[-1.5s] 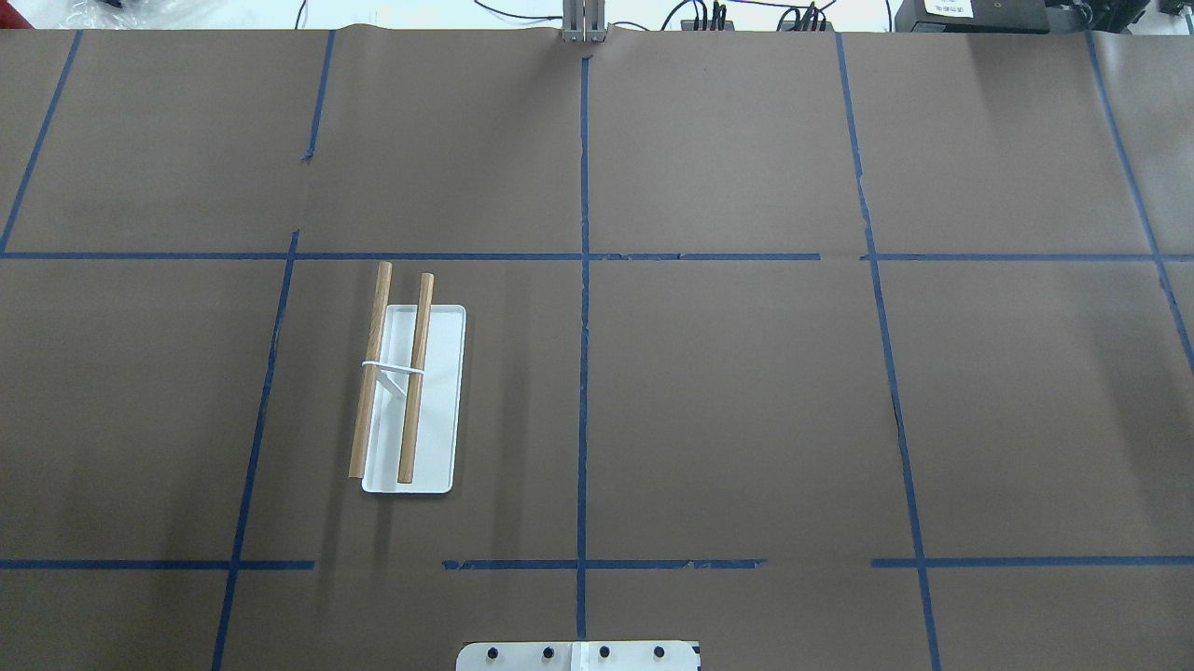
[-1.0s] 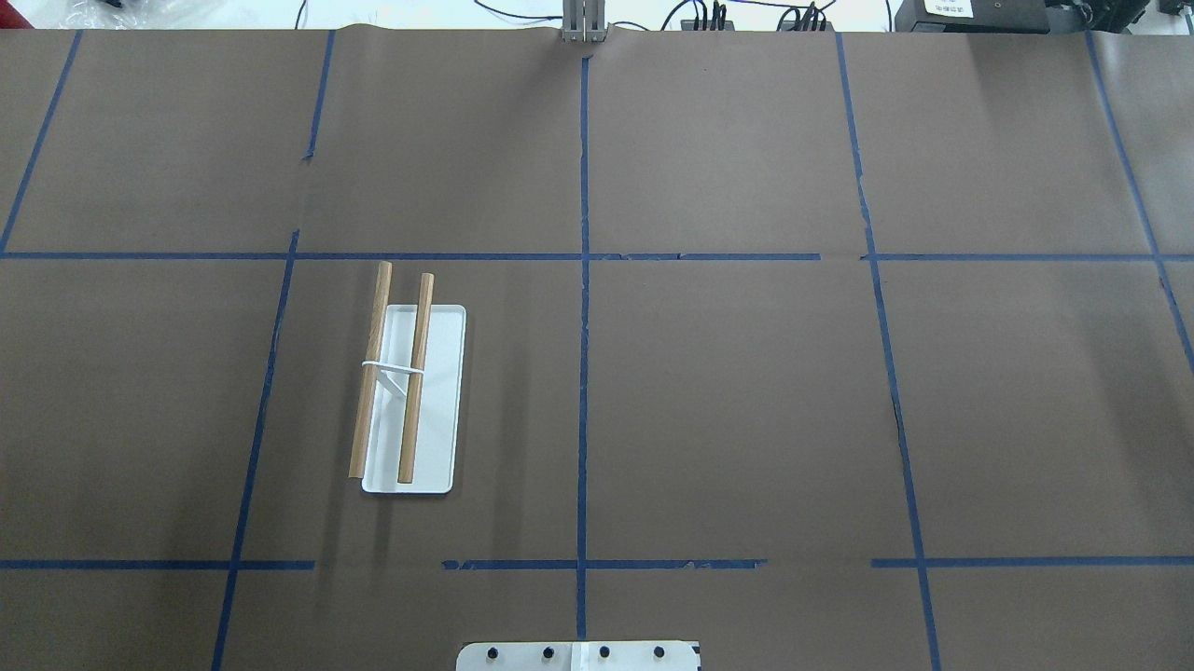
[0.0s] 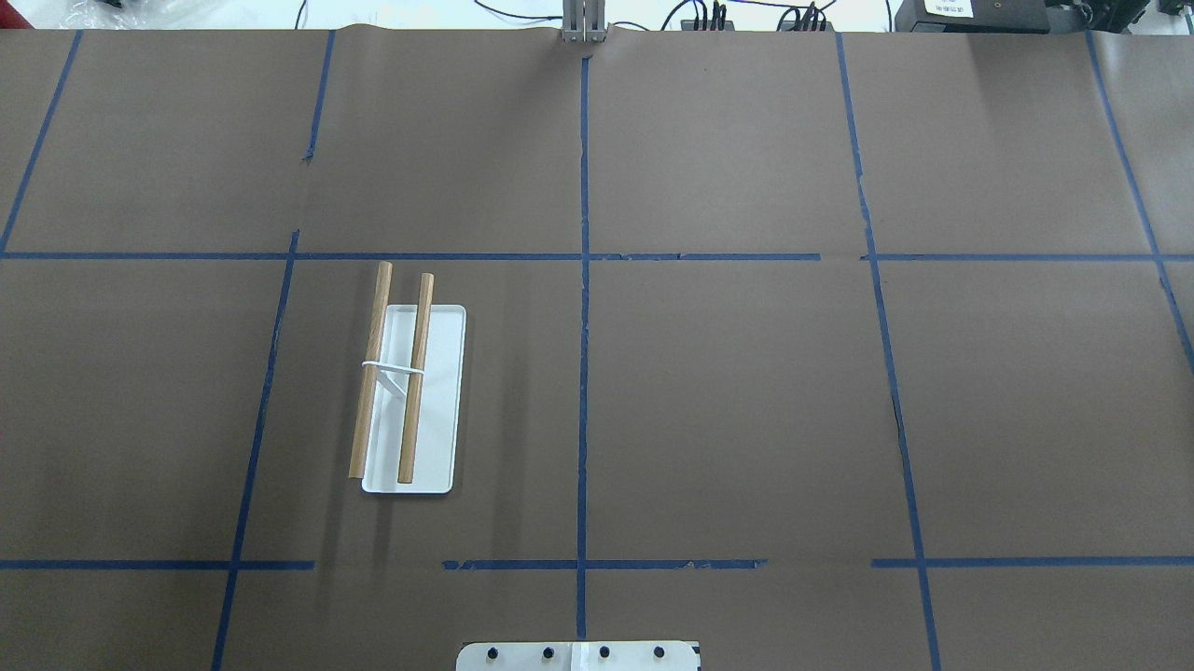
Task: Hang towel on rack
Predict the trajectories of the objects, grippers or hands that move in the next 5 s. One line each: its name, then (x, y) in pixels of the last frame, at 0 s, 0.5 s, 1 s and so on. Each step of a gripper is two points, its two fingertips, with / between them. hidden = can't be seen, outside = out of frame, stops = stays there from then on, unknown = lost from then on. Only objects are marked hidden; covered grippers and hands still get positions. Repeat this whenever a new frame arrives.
purple towel: hidden hidden hidden hidden hidden (1190, 313) (1183, 126) (1087, 49) (918, 56) (790, 119) (664, 185)
robot's left gripper: outside outside outside outside outside outside outside outside outside outside (188, 105)/(218, 46)
robot's right gripper: outside outside outside outside outside outside outside (1123, 10)/(1126, 10) (946, 24)/(950, 24) (762, 86)/(766, 86) (675, 156)/(679, 156)

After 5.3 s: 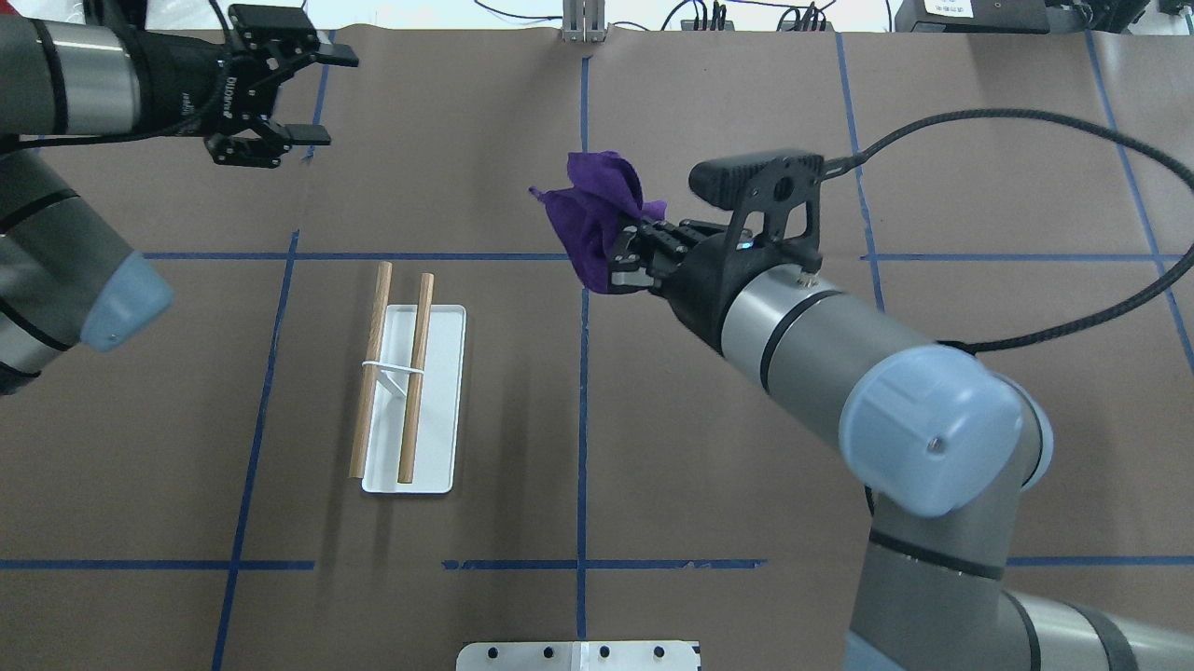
purple towel: (597, 220) (583, 229) (569, 238) (555, 247) (556, 244) (558, 242) (556, 243) (555, 244) (551, 253) (544, 271) (537, 260)
robot's left gripper: (327, 130)/(355, 60) (428, 160)/(463, 88) (476, 184)/(517, 114) (498, 207)/(541, 139) (511, 217)/(555, 151) (525, 227)/(569, 164) (550, 214)/(567, 190) (556, 204)/(557, 203) stops
robot's right gripper: (626, 221)/(630, 220) (588, 275)/(592, 274) (577, 270)/(582, 268) (577, 263)/(581, 261) (578, 259)/(582, 258) (579, 257)/(584, 256) (579, 255)/(584, 253) (580, 254)/(585, 252) (563, 256)/(606, 243) (588, 276)/(676, 245) (736, 291)/(817, 250)

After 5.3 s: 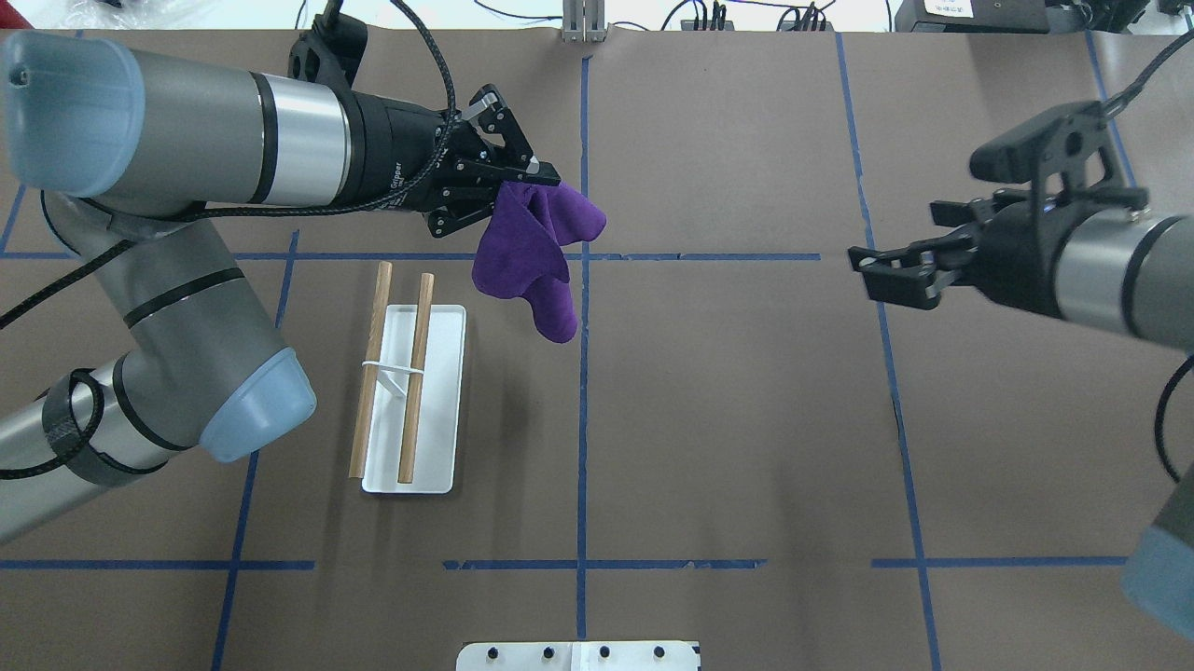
purple towel: (534, 252) (596, 307) (542, 347) (451, 359) (396, 365) (380, 362) (379, 360) (374, 358) (373, 358) (371, 358) (389, 360)
robot's left gripper: (556, 181)/(557, 179) (600, 216)/(602, 215) (523, 262)/(525, 261) (381, 282)/(384, 281) (273, 285)/(275, 284) (238, 294)/(241, 293) (203, 309)/(269, 289) (197, 309)/(288, 288) (207, 313)/(297, 294) (192, 313)/(284, 299) (205, 341)/(297, 334)
robot's right gripper: (856, 256)/(930, 214) (1082, 222)/(1153, 177) outside outside outside outside outside outside stops

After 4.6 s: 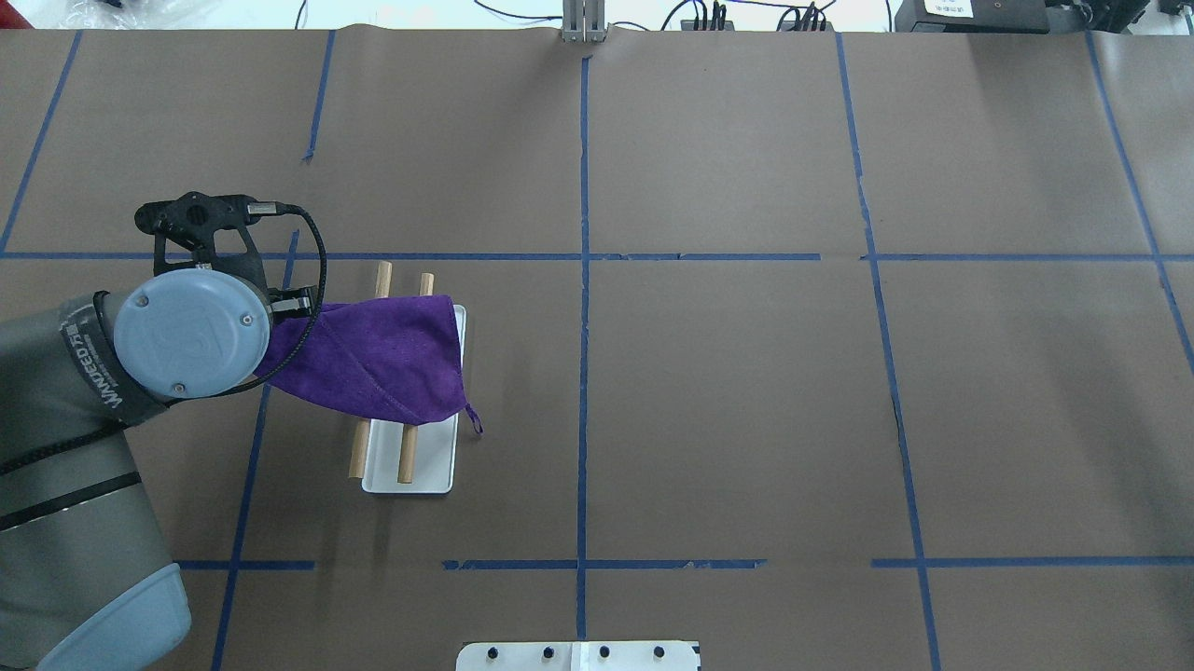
purple towel: (371, 358) (391, 360) (405, 362) stops
robot's left gripper: (191, 315)/(283, 302) (209, 346)/(301, 340) (245, 362)/(336, 357) (204, 283)/(301, 282) (73, 158)/(178, 182) outside outside outside outside outside outside

